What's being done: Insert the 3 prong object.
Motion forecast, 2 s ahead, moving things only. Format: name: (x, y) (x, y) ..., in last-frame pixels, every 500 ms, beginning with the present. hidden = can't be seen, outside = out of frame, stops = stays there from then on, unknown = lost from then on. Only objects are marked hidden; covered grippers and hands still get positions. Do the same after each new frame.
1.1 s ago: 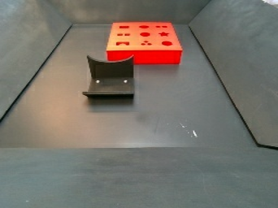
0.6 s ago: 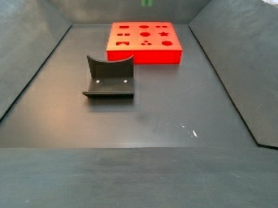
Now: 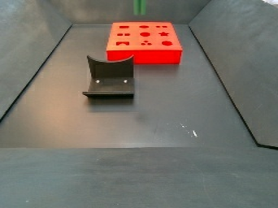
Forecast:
green three-prong object: (139, 7) (143, 12) (145, 17) (144, 19) (143, 22)

